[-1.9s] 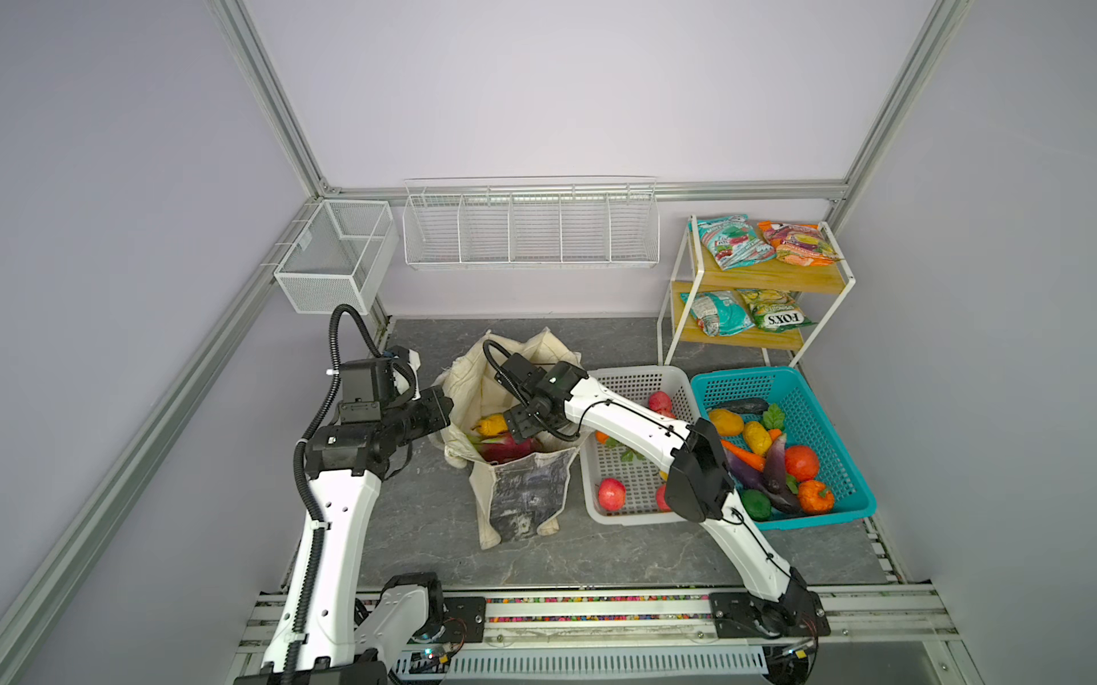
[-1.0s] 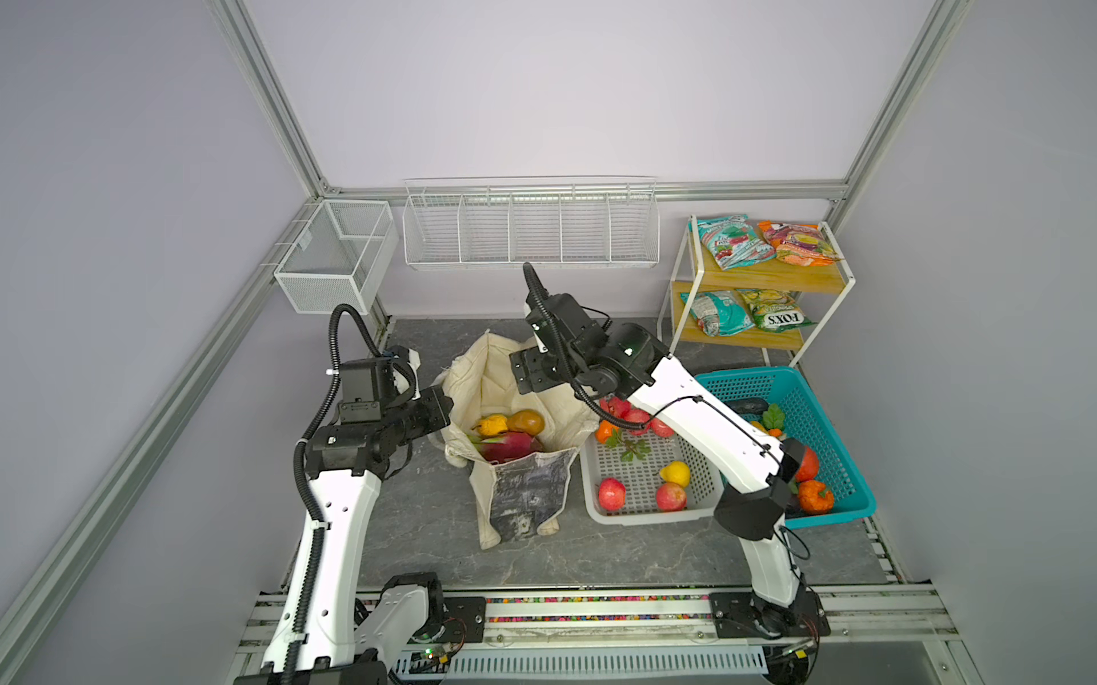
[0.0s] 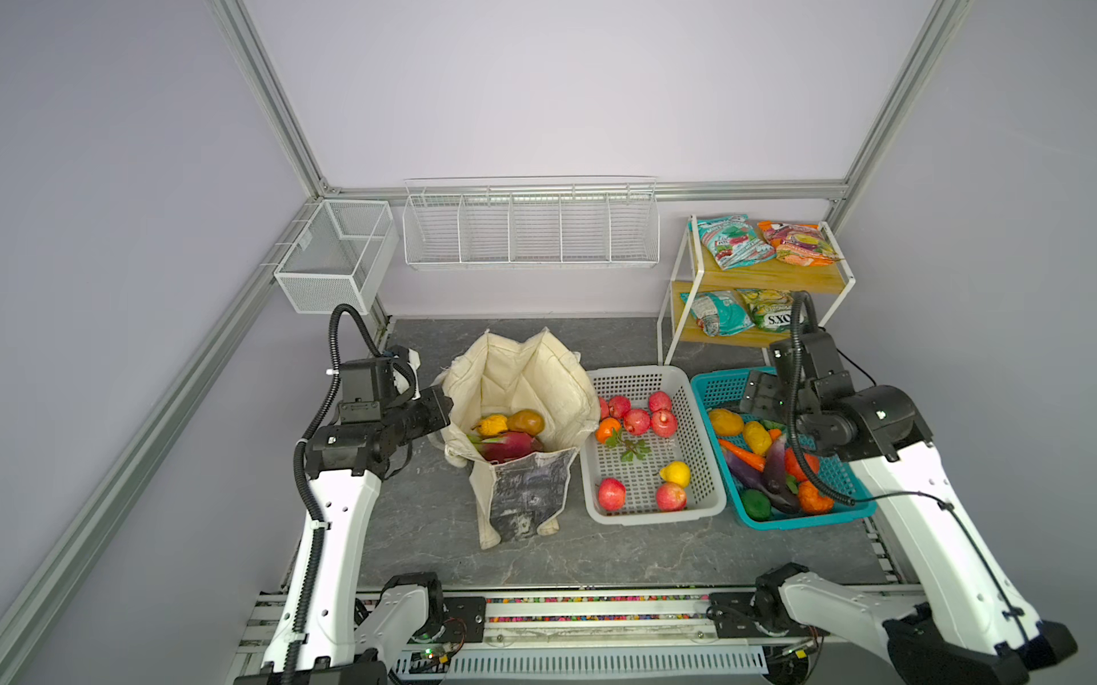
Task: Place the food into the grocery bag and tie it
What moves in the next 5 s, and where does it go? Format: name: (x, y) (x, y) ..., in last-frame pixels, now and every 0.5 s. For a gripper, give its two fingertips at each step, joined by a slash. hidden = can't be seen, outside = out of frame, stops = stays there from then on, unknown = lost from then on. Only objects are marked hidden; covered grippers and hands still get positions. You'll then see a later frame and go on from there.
light purple eggplant: (776, 466) (776, 466) (776, 466) (776, 466) (776, 463) (771, 423) (700, 347) (579, 345) (514, 379) (497, 398) (490, 409)
robot's right gripper: (751, 388)/(801, 400) (764, 442)/(817, 462) (754, 459)/(794, 474) (756, 466)/(783, 477) (759, 469)/(777, 477) (761, 429)/(780, 437) (698, 369)/(717, 372) (542, 372)/(559, 369) (511, 401)/(527, 396) (497, 430)/(514, 423) (488, 437)/(504, 432)

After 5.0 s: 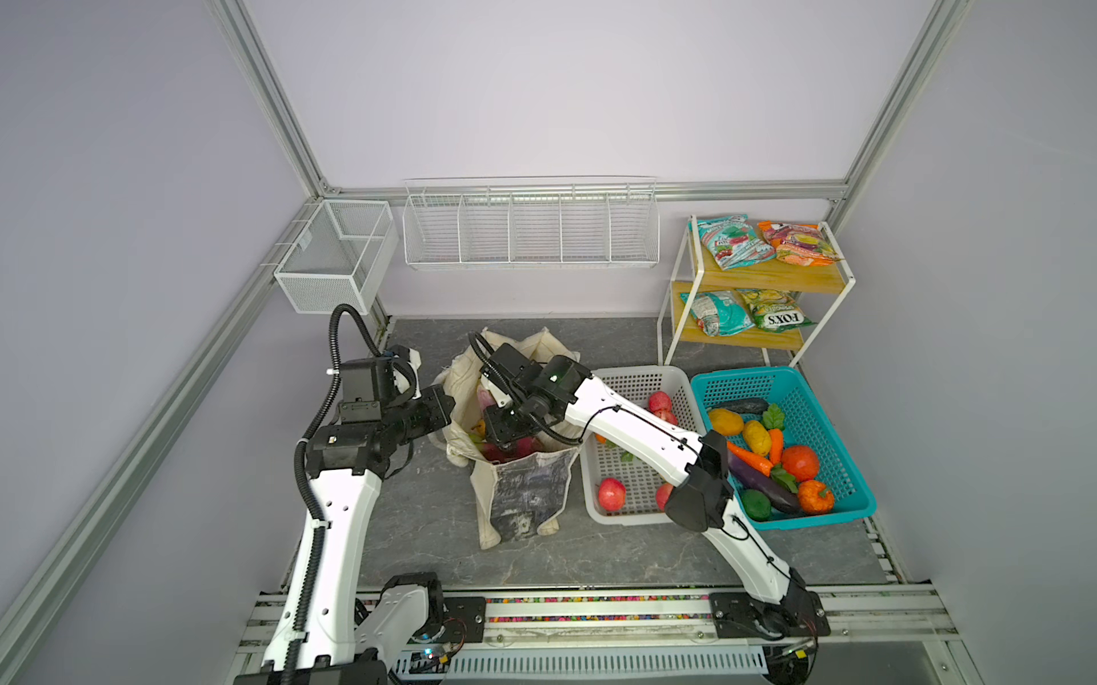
light purple eggplant: (490, 409) (488, 414) (490, 425) hidden hidden (498, 438) stops
robot's right gripper: (488, 437)/(504, 432) (483, 440)/(499, 436) (484, 449)/(501, 444) (472, 448)/(507, 440) (475, 442)/(512, 431) (482, 412)/(520, 399) (538, 349)/(582, 336) (701, 370)/(751, 371) (760, 421)/(807, 437) (744, 424)/(794, 438) (745, 434)/(792, 445)

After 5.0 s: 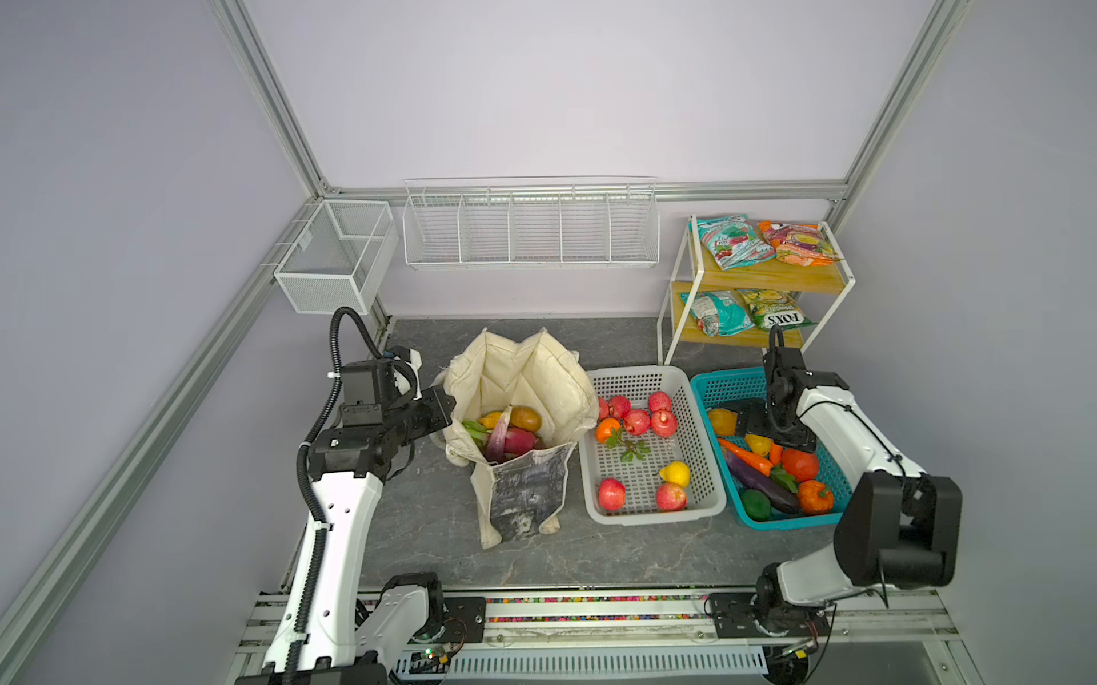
yellow oval vegetable: (758, 438) (758, 438) (758, 438) (756, 437) (754, 433) (722, 401) (619, 358) (502, 388) (491, 413) stops
robot's right gripper: (745, 434)/(792, 445) (743, 439)/(781, 447) (742, 442)/(771, 447) (738, 444)/(767, 449) (744, 440)/(763, 444) (750, 395)/(769, 402) (625, 377)/(644, 376) (499, 416)/(517, 410) (494, 434)/(511, 429) (490, 442)/(508, 436) (503, 445)/(526, 437)

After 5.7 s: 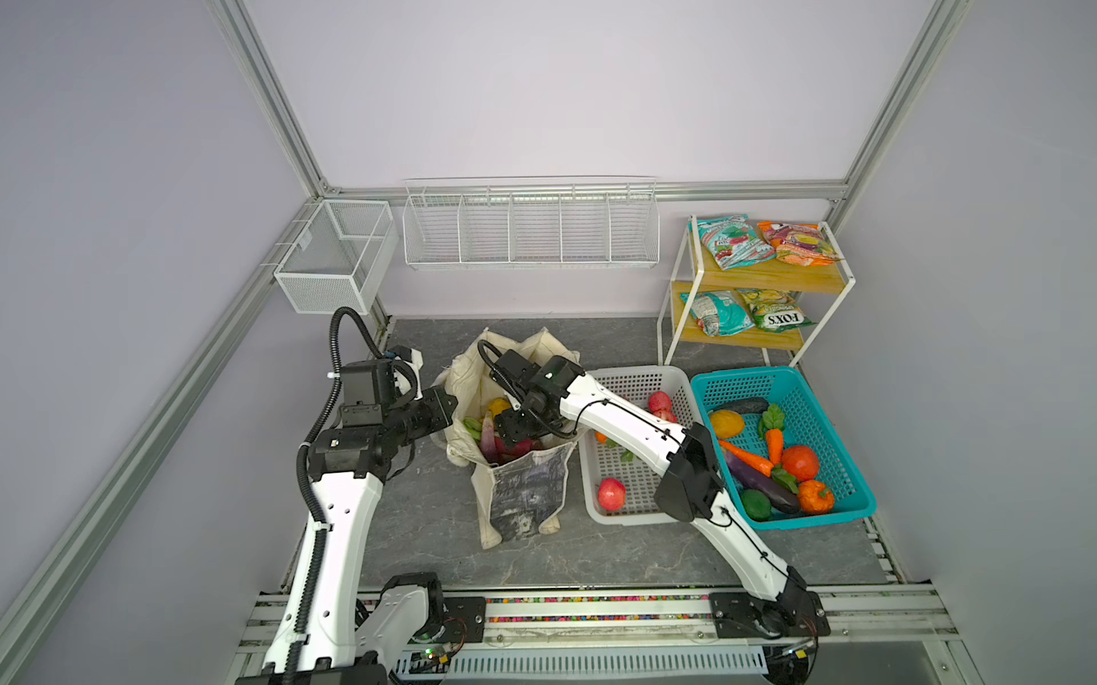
robot's right gripper: (505, 441)/(537, 430) (507, 440)/(542, 426) (502, 414)/(539, 401) (519, 371)/(560, 354) (656, 322)/(704, 314) (805, 278)/(848, 309) (794, 260)/(803, 292) (766, 251)/(773, 278) (754, 247)/(759, 270) stops

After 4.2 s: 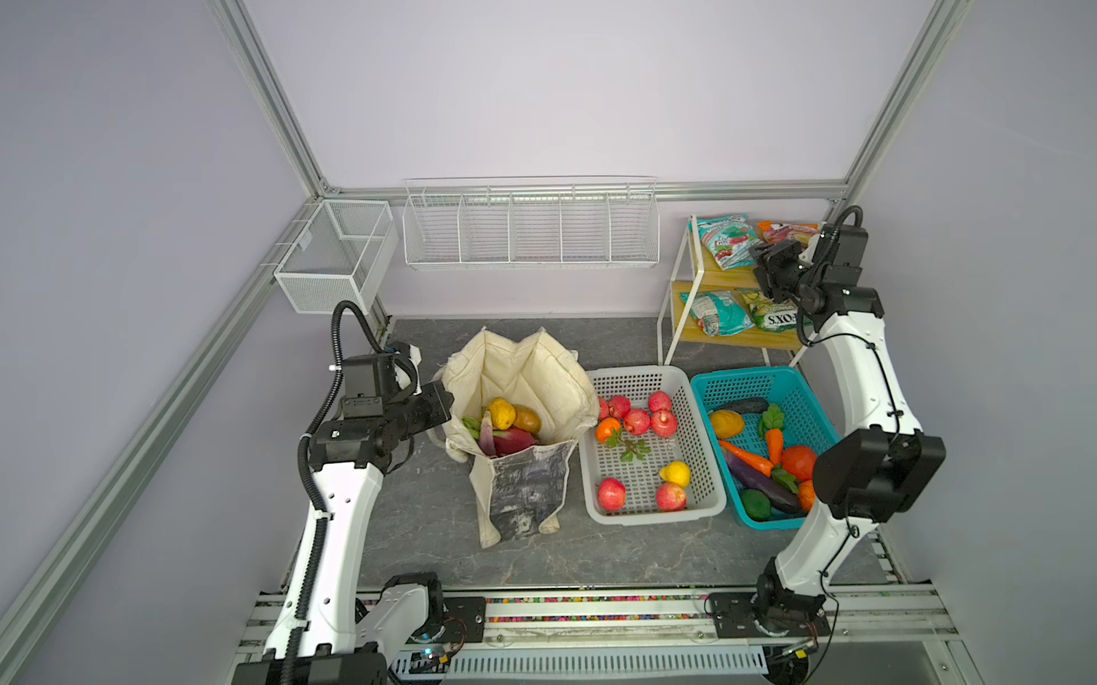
teal and red snack packet: (734, 241) (734, 241) (734, 241) (732, 240) (730, 238) (735, 221) (721, 211) (714, 202) (662, 239) (603, 284) (562, 357)
robot's right gripper: (751, 249)/(755, 268) (752, 253)/(754, 264) (754, 251)/(756, 263) (753, 257)/(753, 262) (751, 258)/(751, 260) (742, 211)/(742, 213) (729, 187)/(730, 189) (715, 178)/(716, 179) (753, 138)/(753, 140) (618, 254)/(619, 255) (498, 363)/(499, 363)

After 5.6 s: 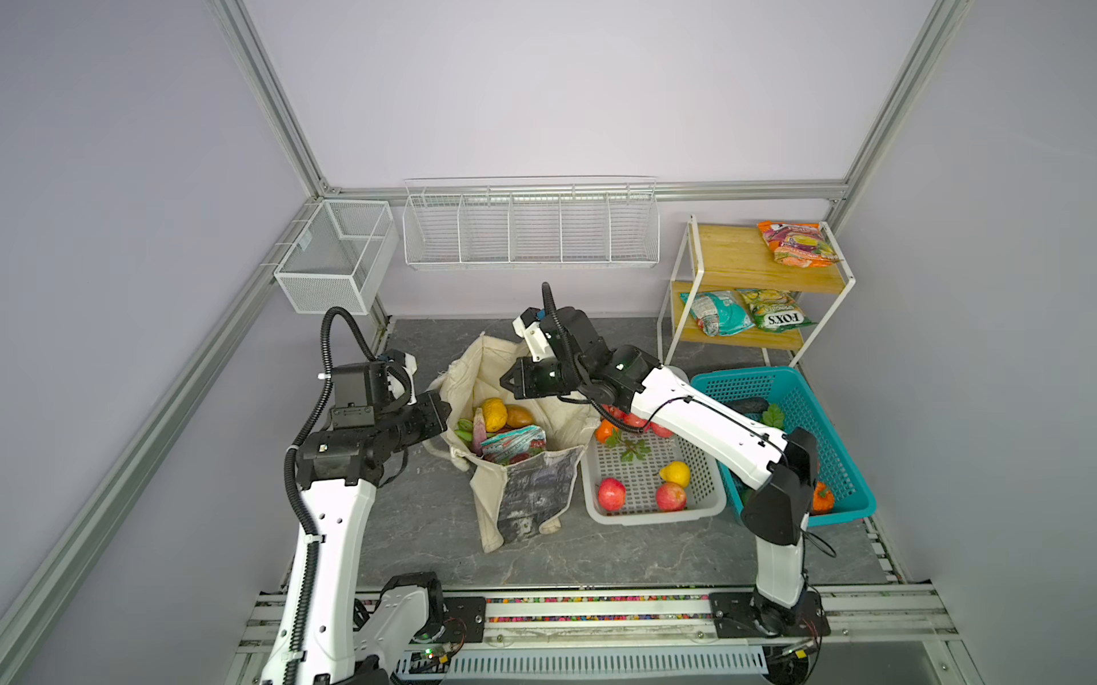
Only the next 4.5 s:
light purple eggplant: (478, 437) (478, 437) (478, 437) (478, 436) (484, 429) (509, 420) stops
yellow oval vegetable: (494, 414) (494, 414) (494, 414) (493, 413) (498, 407) (521, 396) stops
robot's left gripper: (447, 408)/(449, 407) (446, 408)/(448, 407) (446, 407)/(449, 406) (446, 407)/(449, 406) (450, 397)/(452, 396) (468, 388)/(469, 387) (446, 393)/(474, 380) (386, 401)/(427, 374) (413, 457)/(433, 426) (436, 449)/(448, 423)
robot's right gripper: (500, 382)/(501, 382) (522, 391)/(543, 390) (584, 374)/(618, 374) (577, 404)/(590, 404) (552, 401)/(553, 400) (569, 403)/(571, 403) (575, 404)/(577, 404) stops

